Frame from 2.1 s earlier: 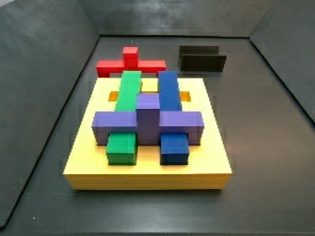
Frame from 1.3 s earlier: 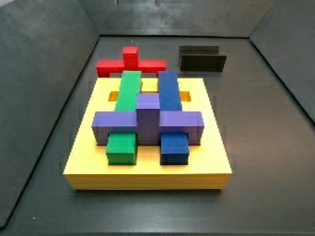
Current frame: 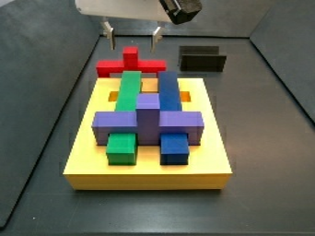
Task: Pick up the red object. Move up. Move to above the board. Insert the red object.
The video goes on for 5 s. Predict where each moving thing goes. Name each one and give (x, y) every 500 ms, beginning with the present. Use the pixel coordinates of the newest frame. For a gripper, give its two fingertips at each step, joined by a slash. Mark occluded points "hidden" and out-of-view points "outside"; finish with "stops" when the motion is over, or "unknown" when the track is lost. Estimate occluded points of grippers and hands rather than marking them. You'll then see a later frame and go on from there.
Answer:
red three-pronged block: (131, 68) (131, 68) (131, 68) (131, 68) (130, 68) (130, 68) (130, 68) (131, 67) (130, 51) (126, 14) (123, 1)
robot gripper: (113, 50)/(153, 52) (109, 58)/(148, 60) (108, 61)/(147, 62) (111, 61)/(145, 63) (115, 62)/(142, 63) (119, 62)/(138, 63) (120, 63)/(138, 64) (122, 62)/(139, 63) (122, 62)/(140, 62) outside outside

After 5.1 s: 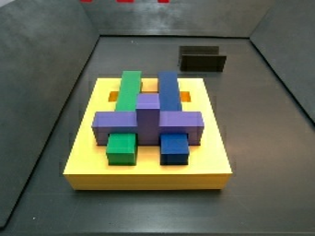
red three-pronged block: (123, 0) (147, 0) (161, 0) (162, 14) (163, 42) (157, 49) (155, 56) (152, 56) (147, 58) (147, 64) (150, 66)
robot gripper: outside outside outside outside (150, 32)/(175, 32) (145, 40)/(169, 40) (142, 47)/(166, 47) (139, 48)/(164, 48) (134, 49)/(159, 49) (134, 56)/(158, 56) (138, 59)/(162, 59)

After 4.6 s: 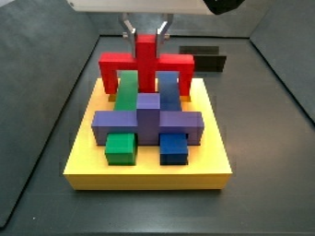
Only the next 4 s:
red three-pronged block: (146, 66) (151, 67) (150, 72) (149, 73) stops
robot gripper: (134, 58)/(157, 58) (139, 59)/(163, 59) (138, 65)/(161, 65) (138, 67)/(161, 67) (137, 69)/(161, 69) (139, 67)/(162, 68) (139, 67)/(162, 67) (138, 67)/(162, 67) (138, 69)/(161, 69)

